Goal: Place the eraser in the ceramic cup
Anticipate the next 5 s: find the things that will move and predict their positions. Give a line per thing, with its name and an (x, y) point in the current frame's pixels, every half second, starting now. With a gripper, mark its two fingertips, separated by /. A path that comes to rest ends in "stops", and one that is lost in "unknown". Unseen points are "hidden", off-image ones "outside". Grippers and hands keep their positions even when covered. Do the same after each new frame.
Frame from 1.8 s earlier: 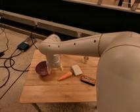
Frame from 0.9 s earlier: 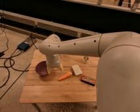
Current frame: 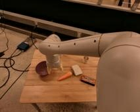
robot's right gripper: (49, 74)/(63, 72) (49, 74)/(63, 72) (56, 74)/(69, 73) (68, 73)/(80, 71) (73, 71)/(84, 69) (74, 70)/(84, 67) stops

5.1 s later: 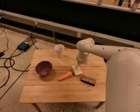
robot's right gripper: (74, 70)/(84, 67) (75, 70)/(85, 67) (76, 75)/(85, 70) (77, 78)/(85, 71) stops

